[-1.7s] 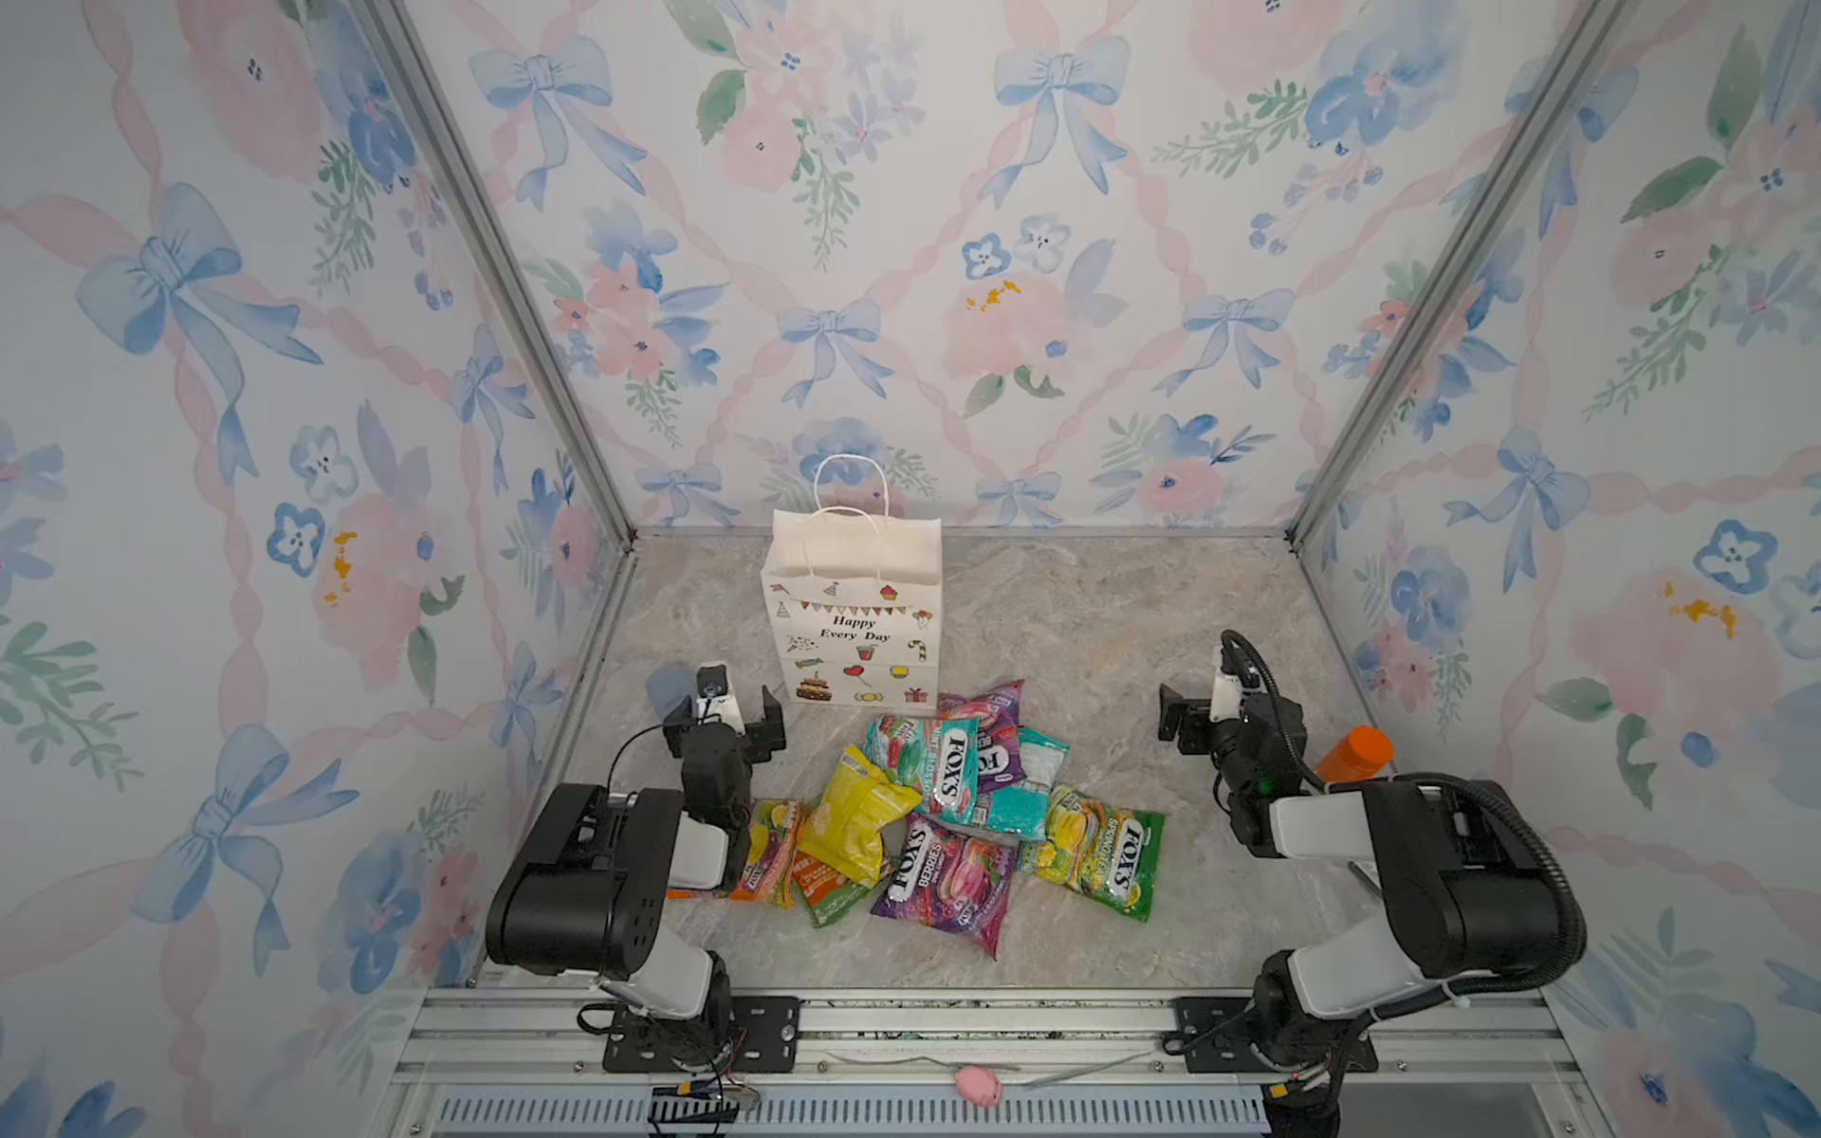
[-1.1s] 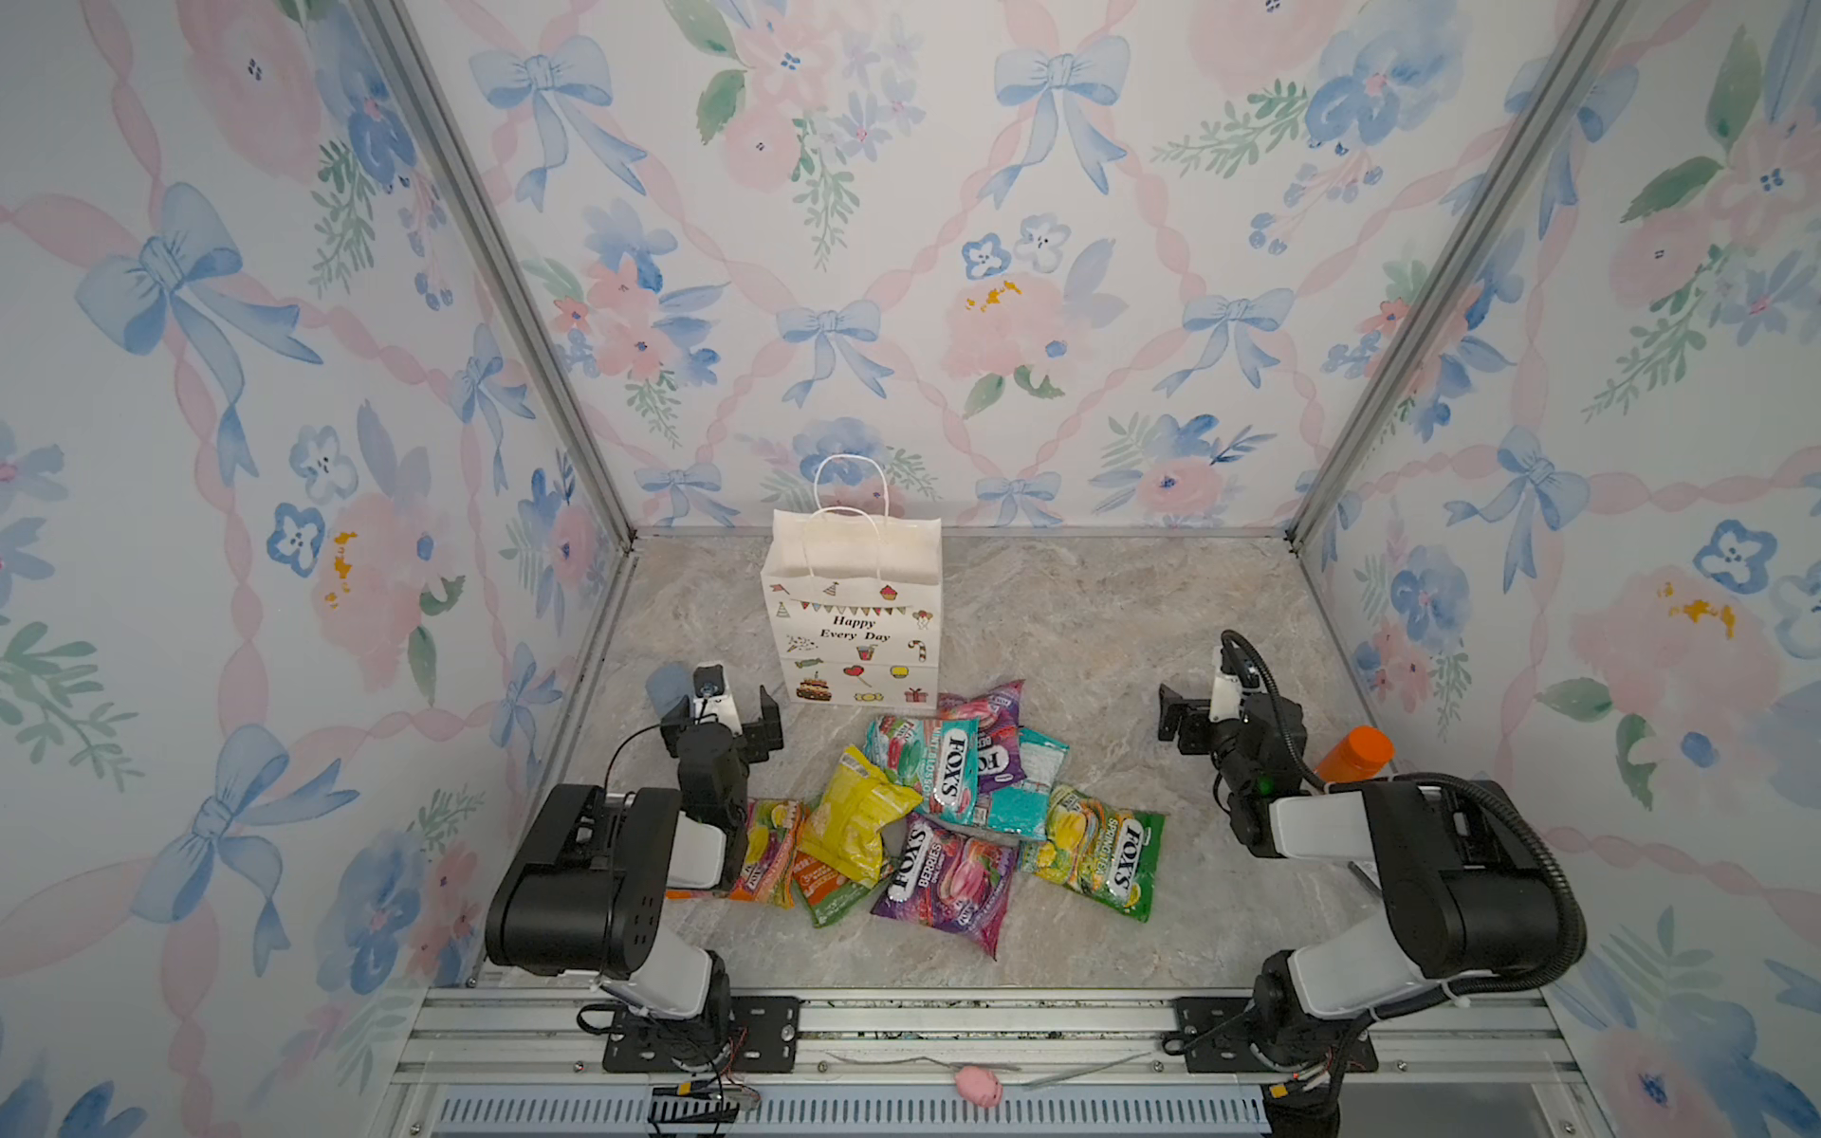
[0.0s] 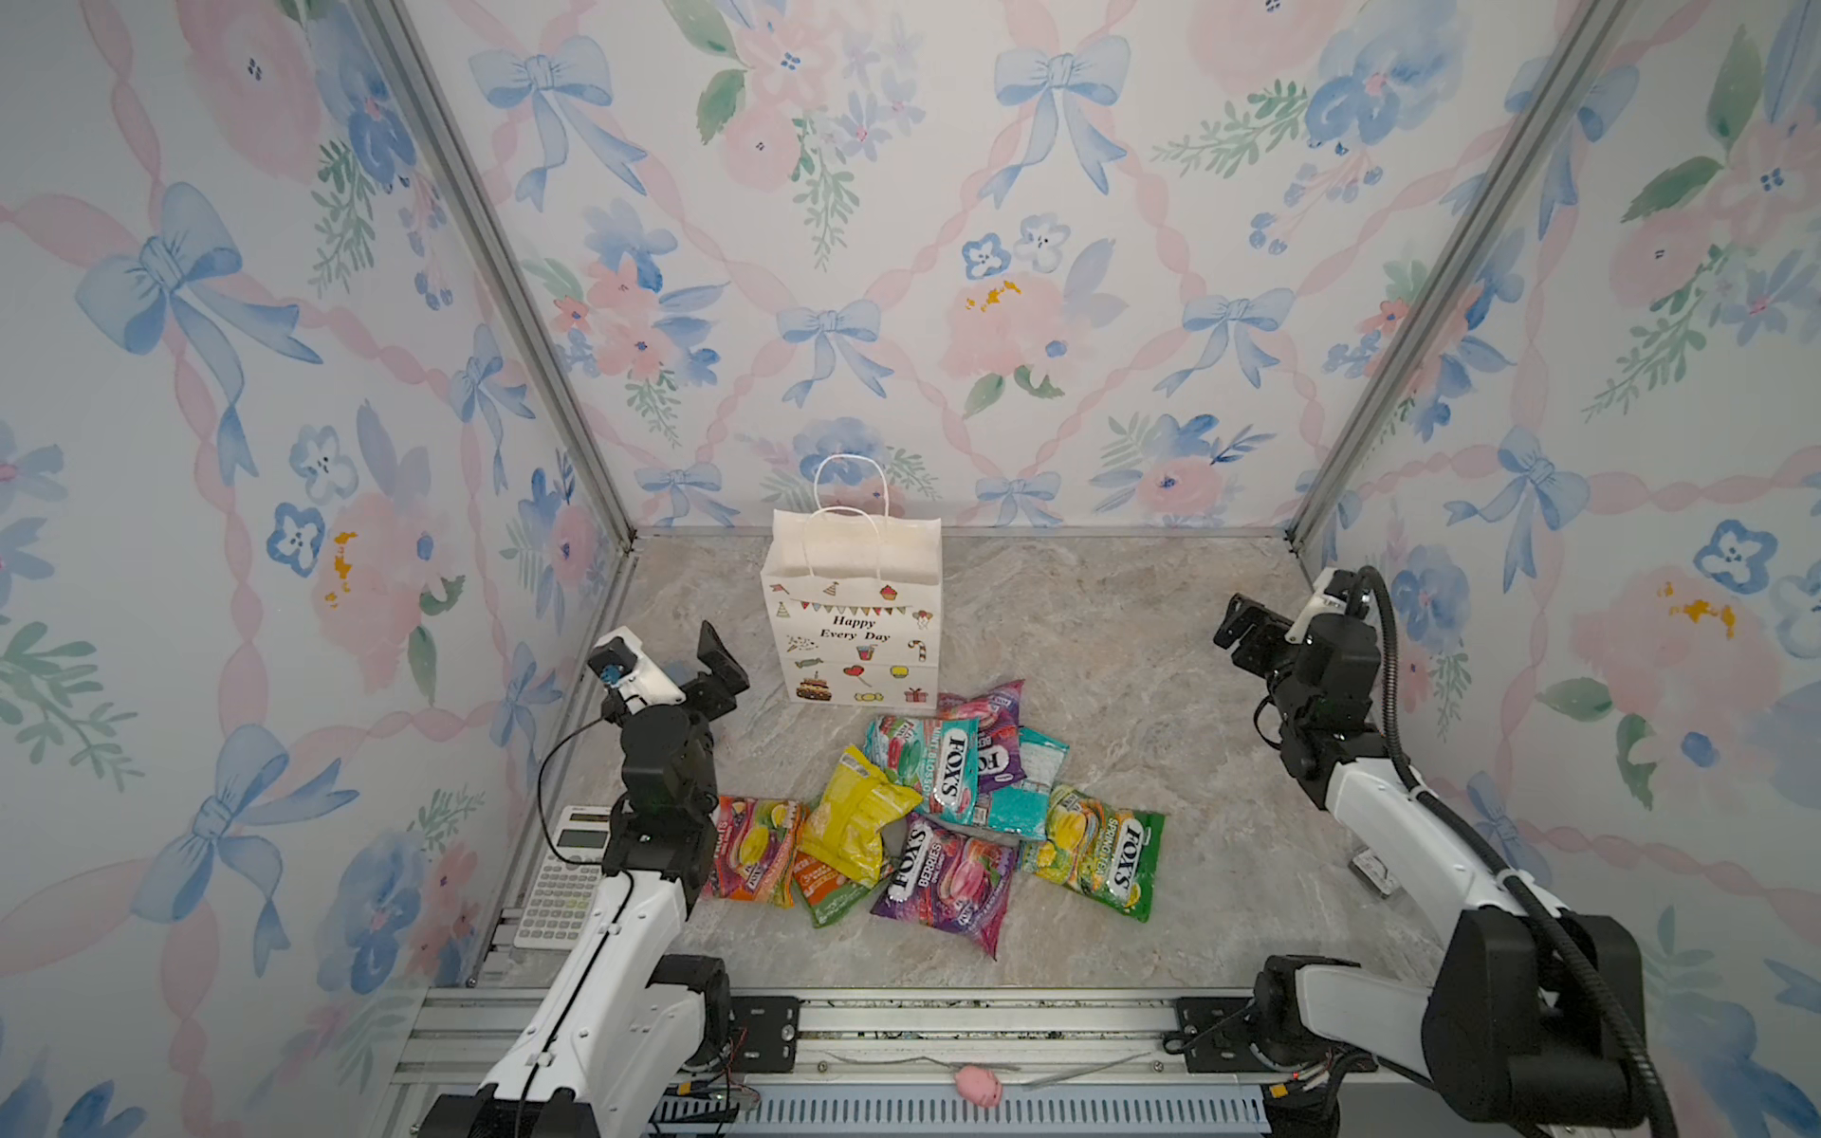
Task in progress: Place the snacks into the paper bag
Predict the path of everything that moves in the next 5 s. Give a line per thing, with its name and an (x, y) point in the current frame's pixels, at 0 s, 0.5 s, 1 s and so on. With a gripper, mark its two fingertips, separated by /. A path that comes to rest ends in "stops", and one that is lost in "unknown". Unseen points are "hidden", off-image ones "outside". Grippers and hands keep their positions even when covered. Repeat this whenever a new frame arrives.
robot's left gripper: (640, 657)/(705, 624) (671, 506)/(729, 493) (723, 483)/(766, 476) (748, 514)/(786, 514) (776, 544)/(795, 545) (771, 557)/(775, 557) (734, 578)/(776, 575) (740, 517)/(786, 527) (744, 501)/(792, 518) (762, 518)/(798, 533) (780, 538)/(782, 539)
robot's right gripper: (1230, 600)/(1295, 630) (1126, 617)/(1194, 631) (1094, 643)/(1160, 651) (1085, 646)/(1150, 653) (1079, 647)/(1143, 653) (1068, 644)/(1129, 650) (1051, 632)/(1109, 636) stops

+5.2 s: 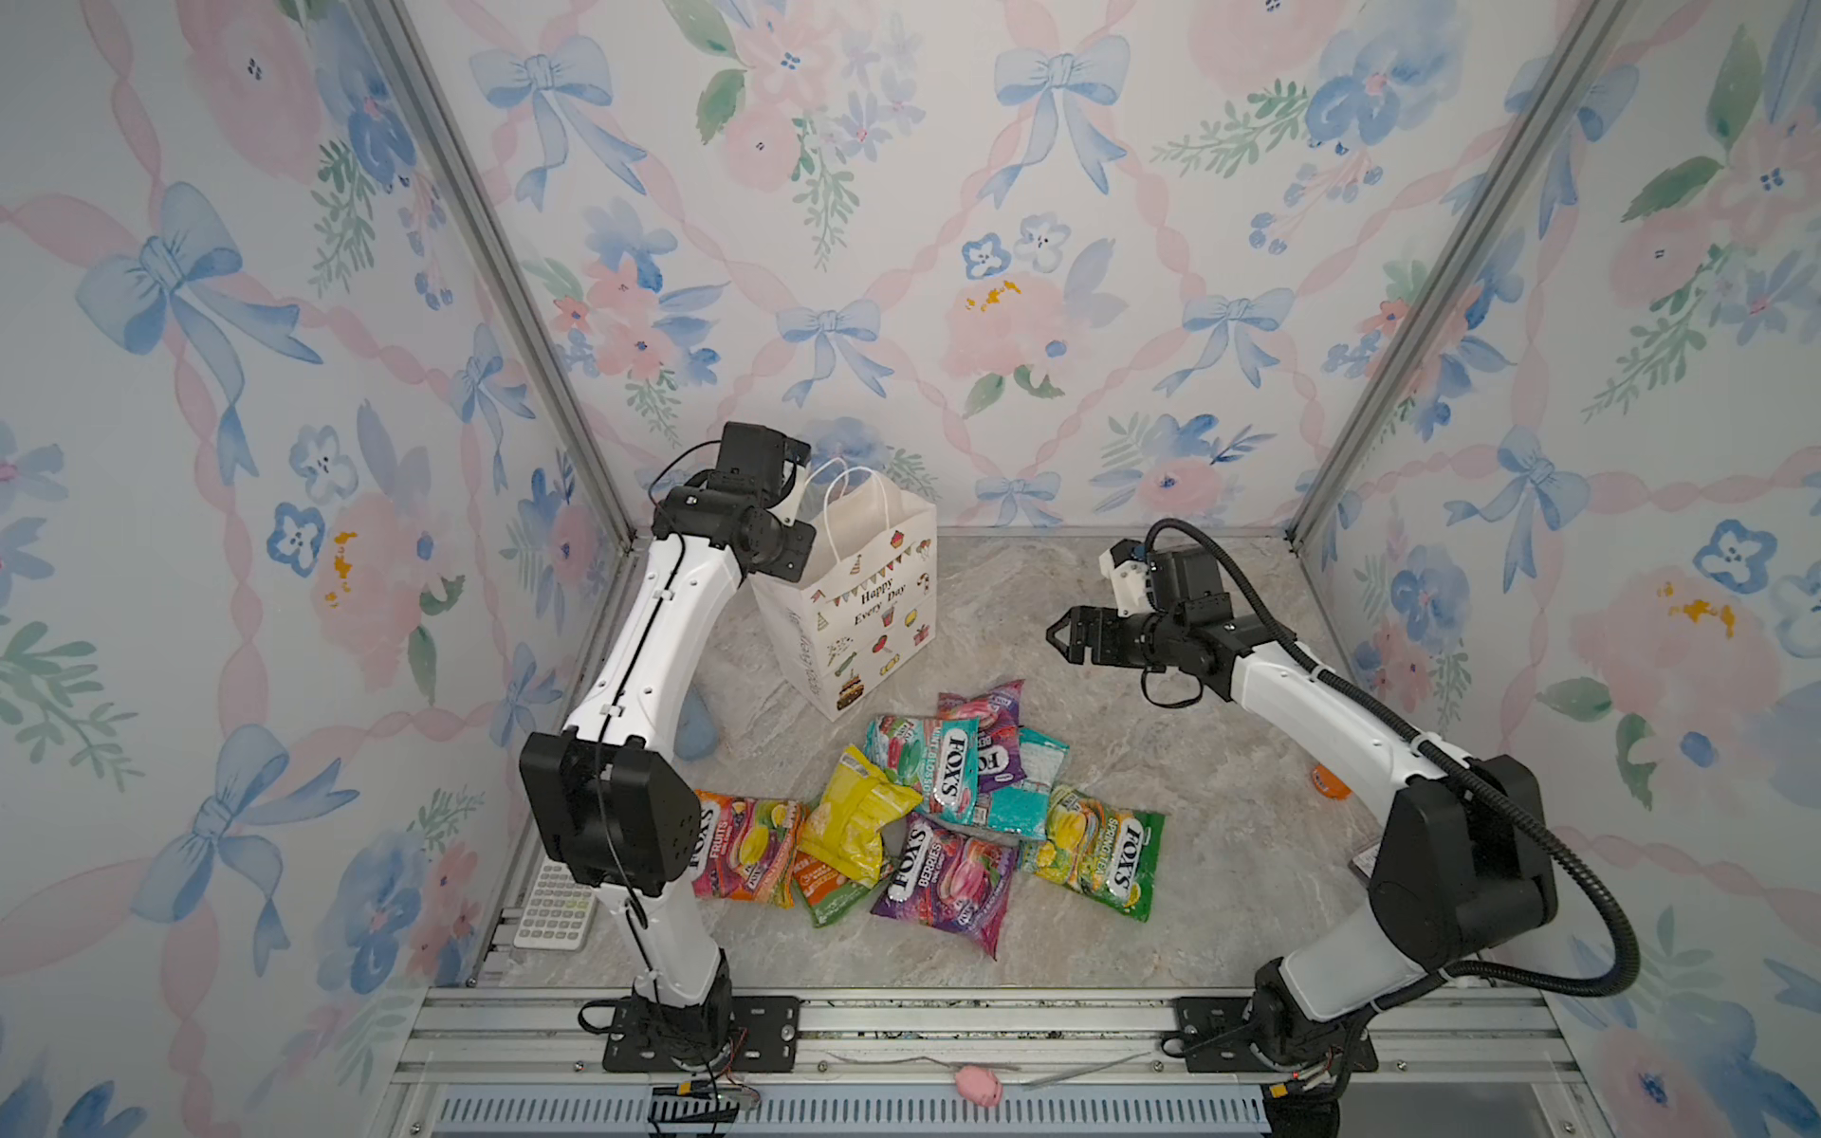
teal Fox's candy packet: (925, 762) (925, 762) (925, 762) (925, 762) (925, 762) (925, 762) (919, 754) (957, 686) (995, 638) (1033, 670) (1082, 679)
robot's right gripper: (1047, 637)/(1098, 640) (985, 676)/(1025, 672) (940, 750)/(979, 747) (937, 740)/(975, 737) (951, 744)/(984, 742) (951, 752)/(973, 752) (964, 736)/(965, 736) (972, 663)/(973, 663) (992, 576)/(993, 576) (1007, 463)/(1008, 463) (1036, 513)/(1069, 519)

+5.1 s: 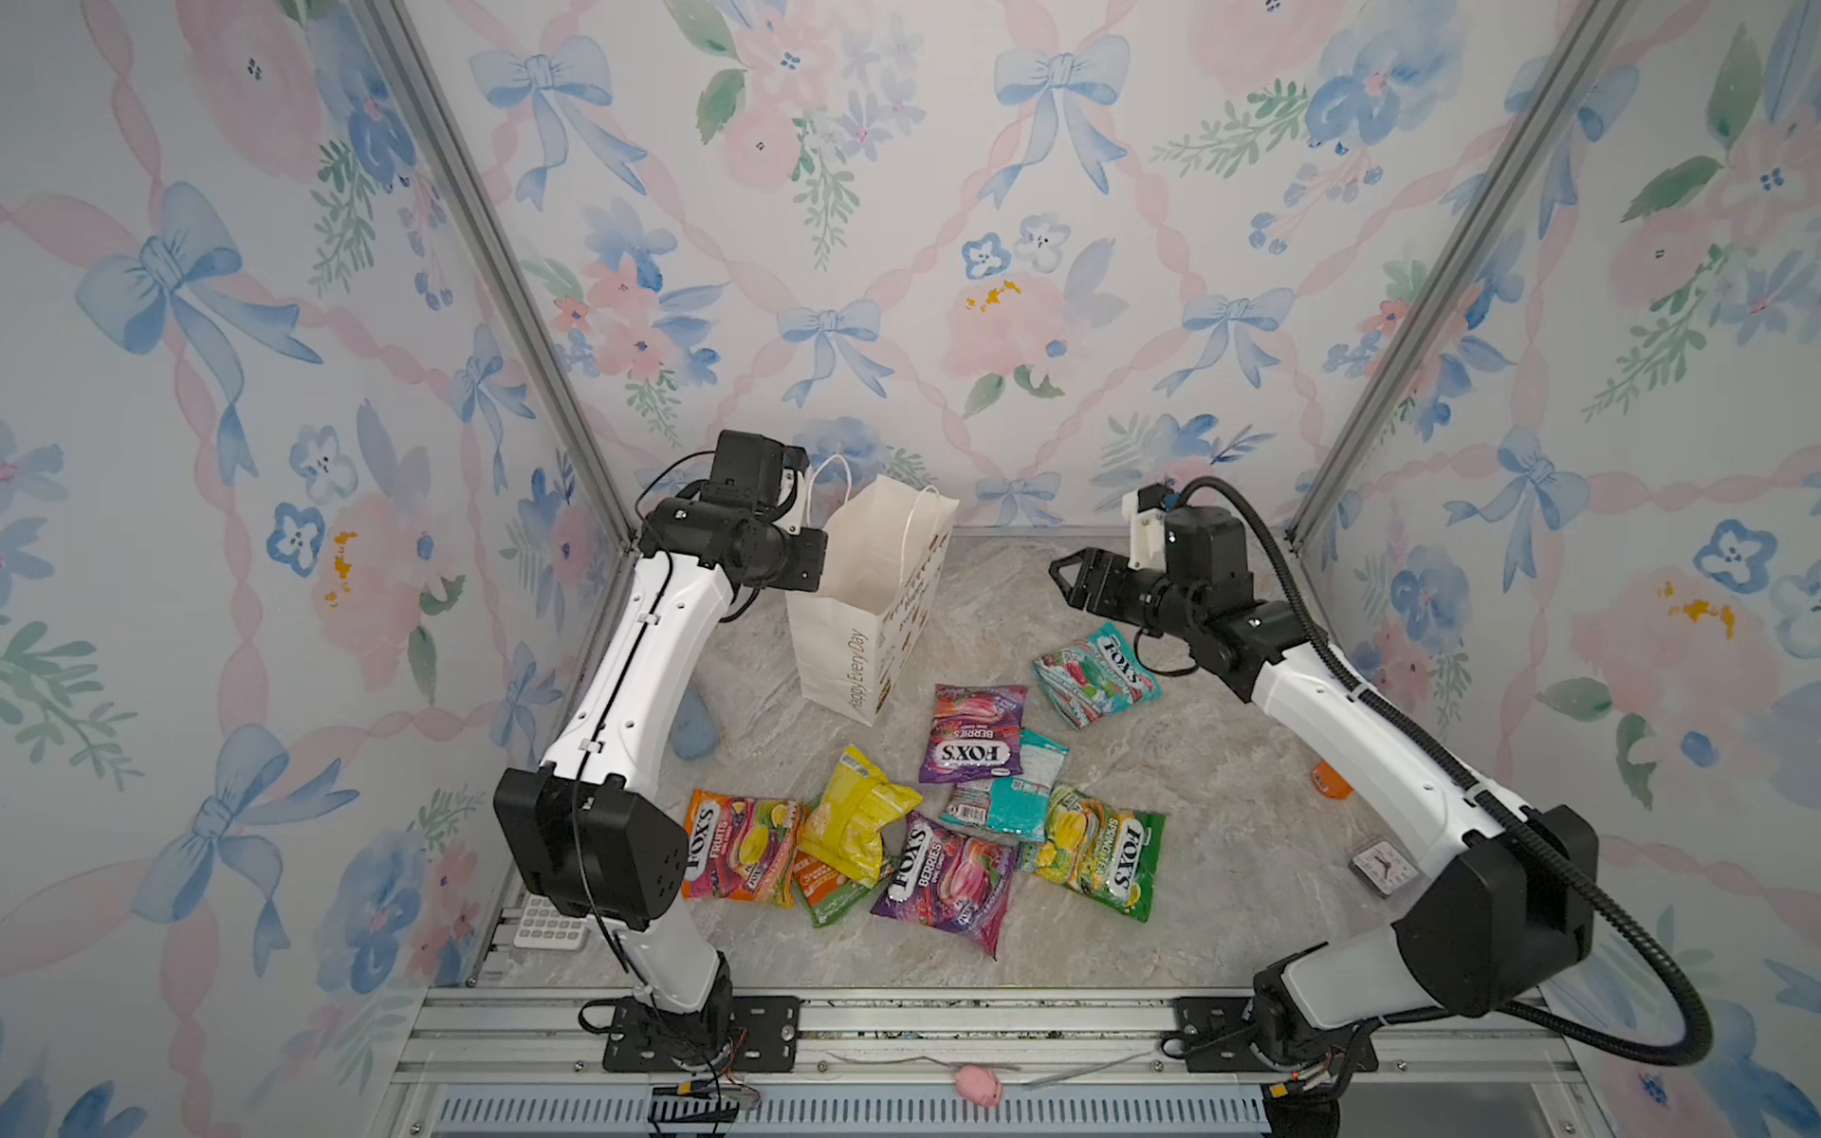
teal Fox's candy packet: (1096, 674) (1096, 674) (1093, 674) (1087, 671) (1081, 663) (1096, 592) (1073, 498) (1010, 418) (947, 447) (947, 495) (932, 494)
robot's right gripper: (1053, 570)/(1093, 581) (1093, 695)/(1135, 728) (1097, 695)/(1132, 732) (1095, 673)/(1122, 706) (1112, 682)/(1113, 683) (1109, 585)/(1110, 585) (1083, 492)/(1084, 492) (1024, 418)/(1026, 418) (960, 445)/(961, 445) (955, 503)/(956, 504) (945, 508)/(946, 508)

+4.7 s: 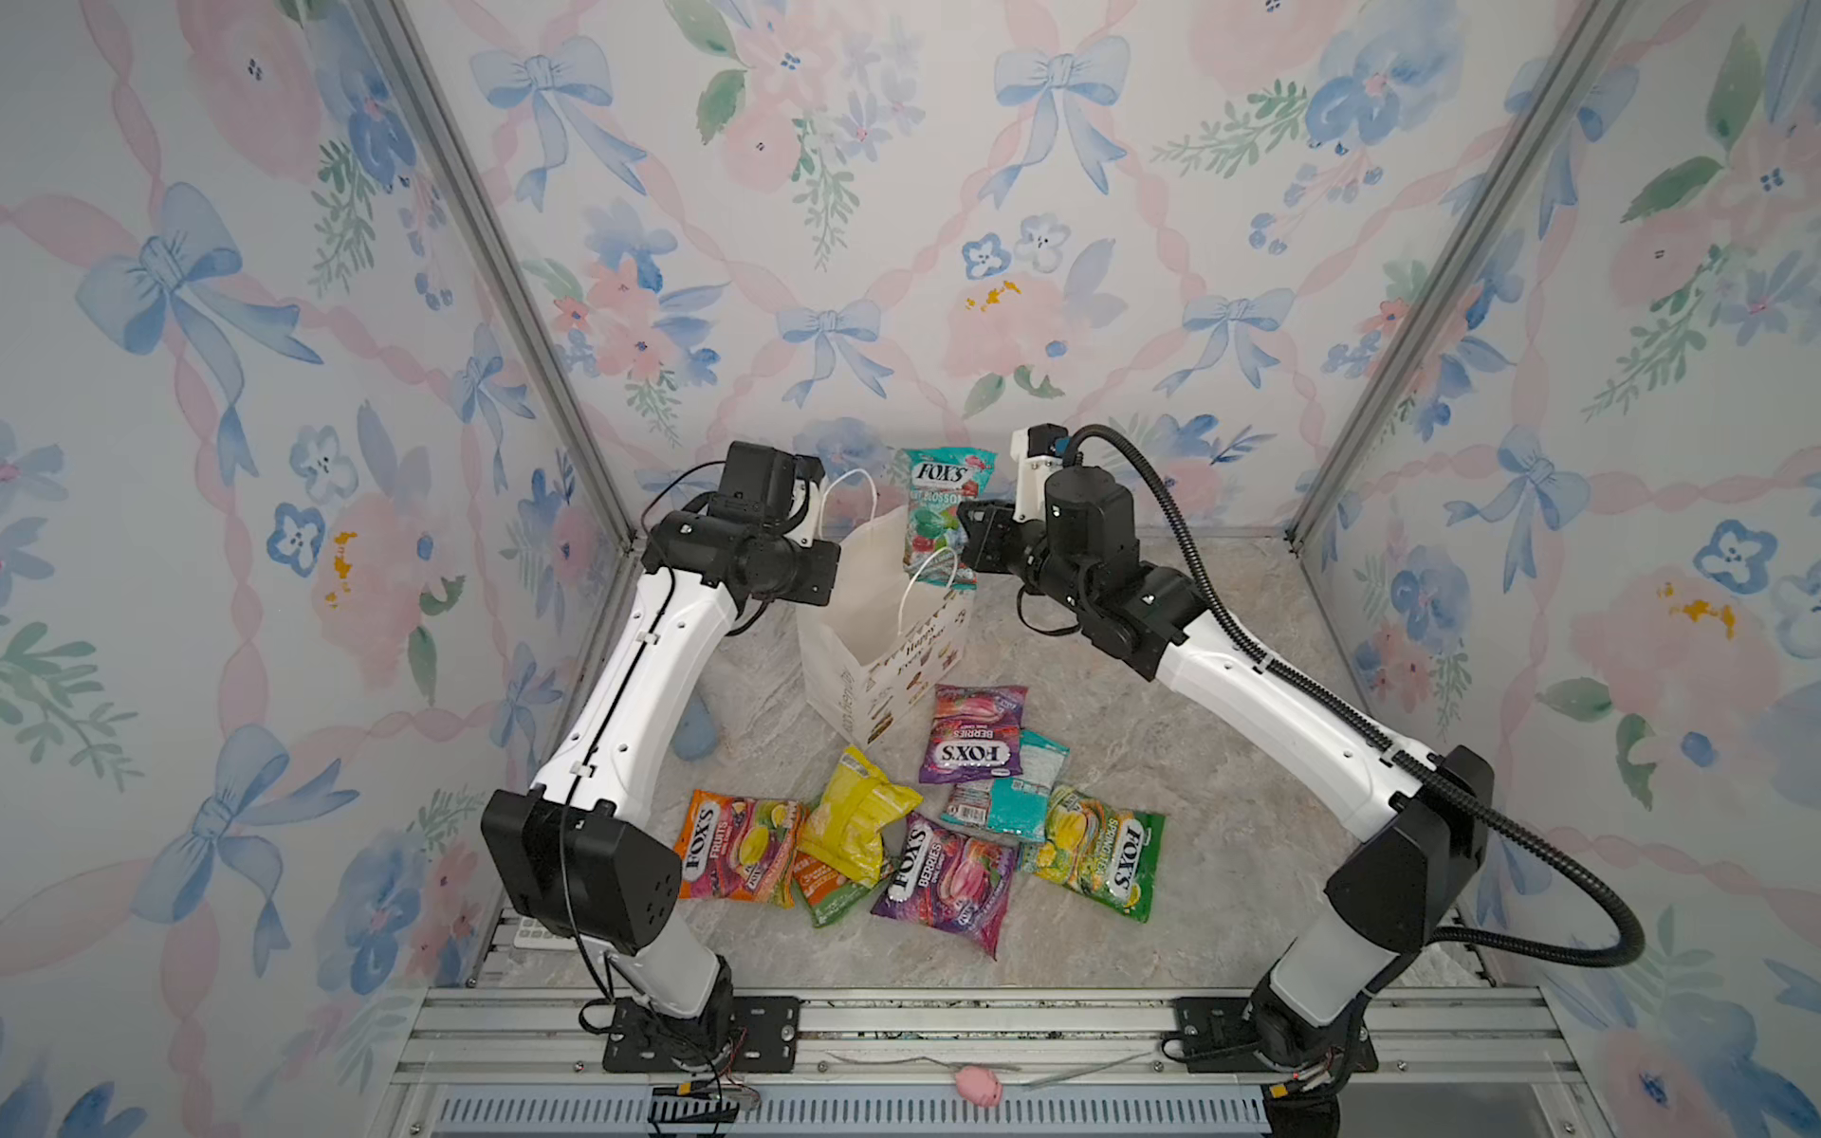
white printed paper bag: (882, 620) (876, 619) (865, 615) (842, 607) stops
teal Fox's candy packet: (947, 515) (922, 480) (901, 447) (882, 459) (869, 510) (885, 530) (869, 488) (845, 474) (855, 510) (880, 517) (886, 532)
robot's left gripper: (820, 575)/(820, 575) (819, 572)/(819, 572) (803, 584)/(803, 584) (782, 581)/(782, 581) stops
robot's right gripper: (960, 509)/(961, 509) (926, 497)/(927, 498) (915, 432)/(916, 432) (892, 457)/(893, 457) (882, 508)/(883, 508) (898, 526)/(899, 526) (885, 478)/(886, 479) (843, 460)/(845, 460) (873, 509)/(874, 509) (896, 507)/(897, 507) (909, 519)/(910, 519)

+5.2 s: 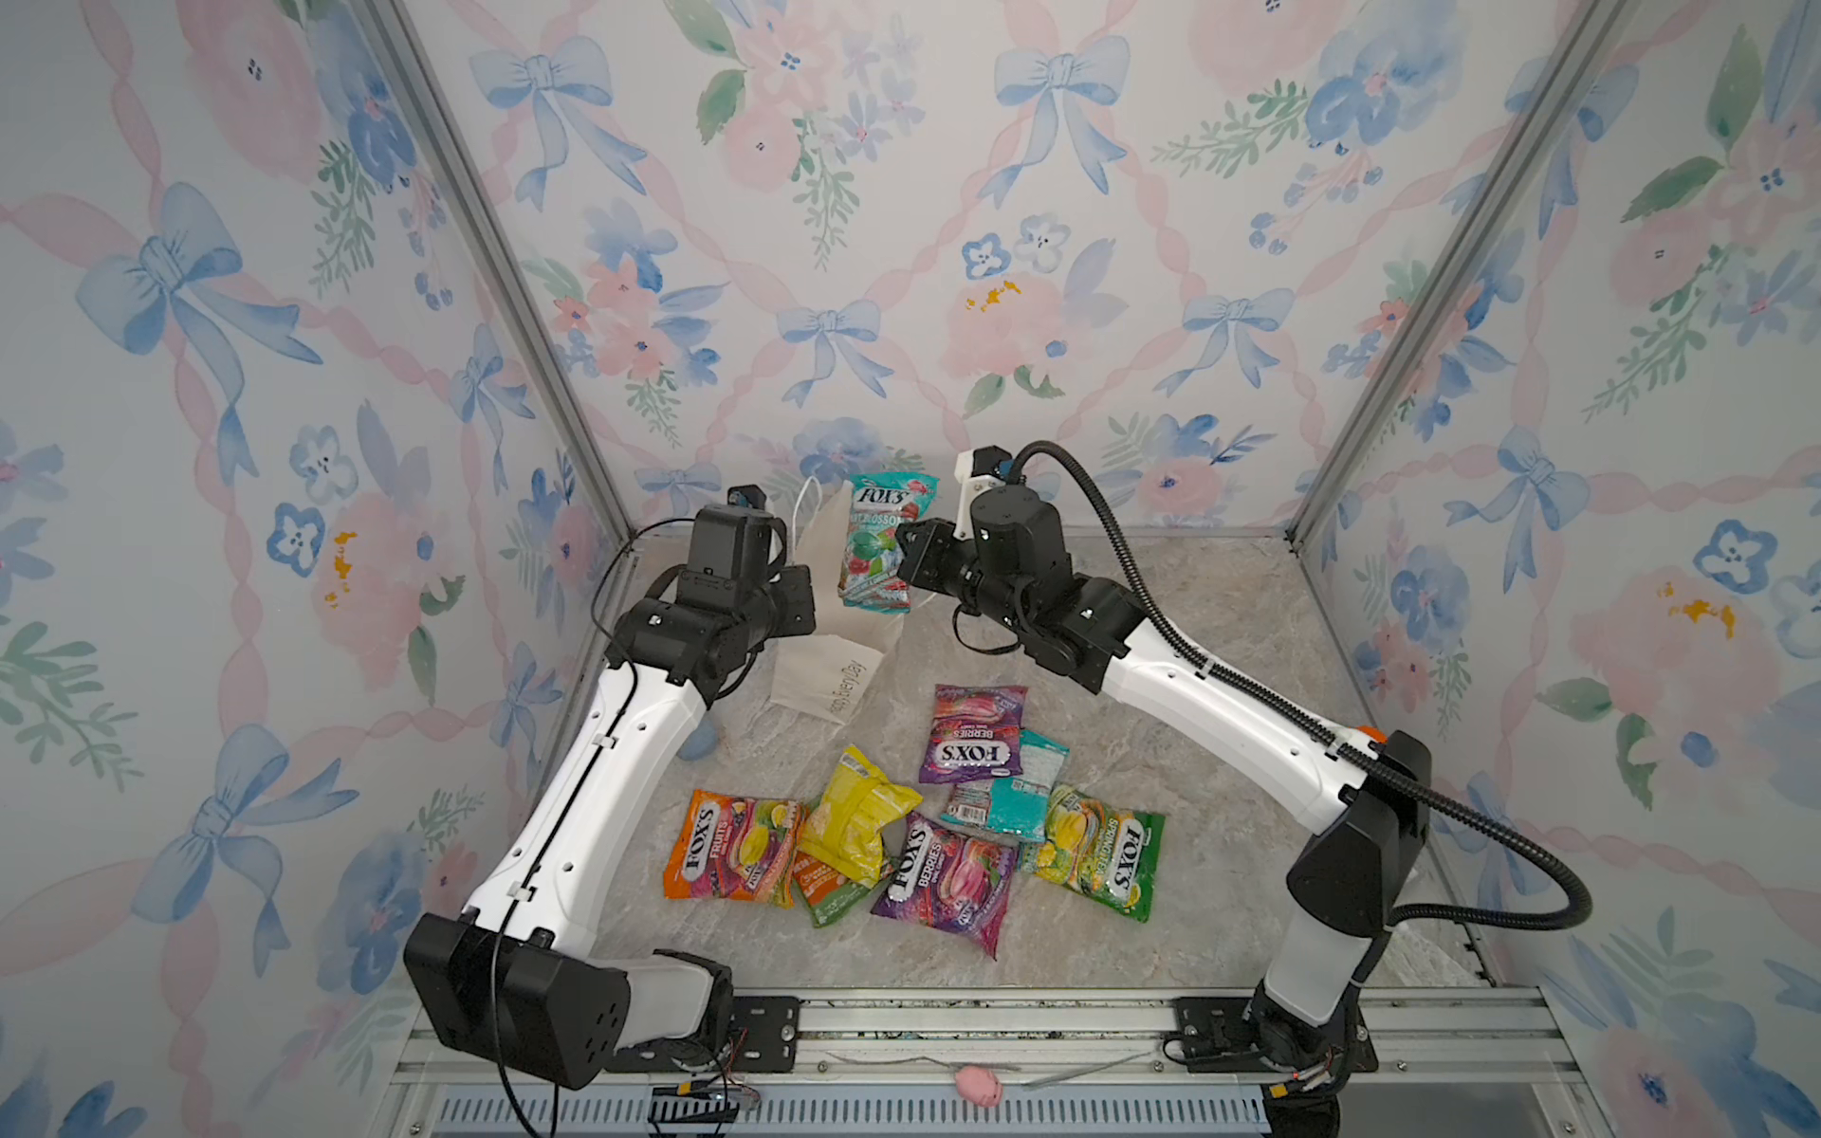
white printed paper bag: (839, 606) (843, 608) (856, 610) (884, 622) (891, 626) (886, 621) (873, 616) (868, 615) (868, 615) (857, 612) (840, 609)
teal Fox's candy packet: (885, 538) (866, 610) (864, 649) (881, 663) (885, 669) (883, 666) (871, 663) (863, 663) (862, 663) (851, 661) (836, 655)
robot's left gripper: (791, 591)/(791, 591) (796, 592)/(796, 592) (812, 594)/(812, 594) (830, 585)/(830, 585) (834, 585)/(834, 585) (831, 585)/(831, 585) (824, 584)/(824, 584) (822, 586)/(822, 586) (821, 586)/(821, 586) (804, 589)/(804, 589) (779, 589)/(810, 587)
robot's right gripper: (901, 529)/(902, 529) (869, 541)/(875, 543) (842, 492)/(877, 501) (1004, 465)/(1043, 474) (1021, 560)/(1056, 576) (982, 576)/(1010, 592) (956, 549)/(967, 556) (943, 544)/(963, 552) (962, 544)/(990, 552) (941, 553)/(969, 562) (912, 530)/(940, 540)

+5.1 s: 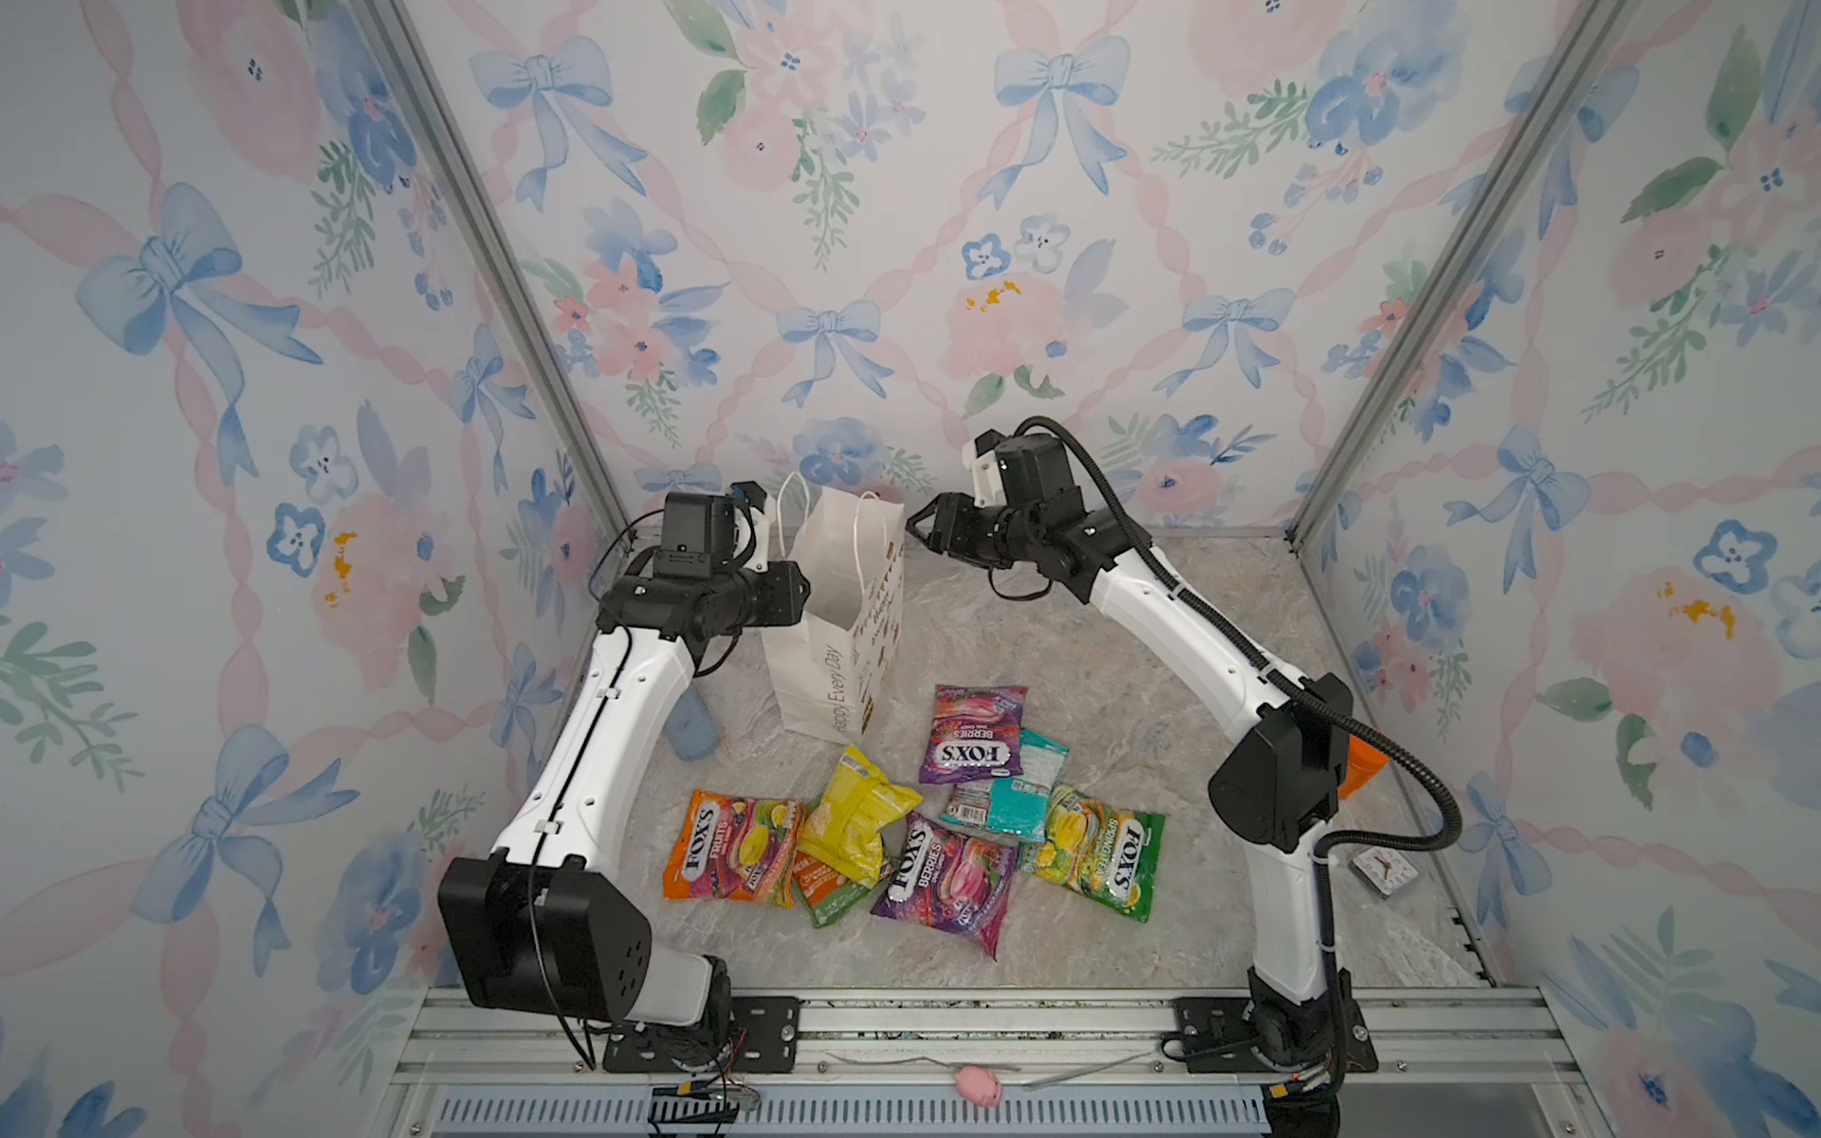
purple Fox's candy packet: (973, 734) (973, 734) (973, 734) (973, 734) (983, 686) (996, 626) (1005, 510) (976, 441) (956, 462) (939, 506) (928, 529)
robot's right gripper: (907, 525)/(935, 535) (967, 586)/(996, 594) (1014, 704)/(1044, 713) (999, 738)/(1026, 749) (996, 735)/(1000, 737) (1008, 620)/(1009, 621) (1017, 511)/(1018, 512) (995, 436)/(996, 436) (930, 462)/(932, 462) (942, 514)/(943, 514) (932, 532)/(933, 532)

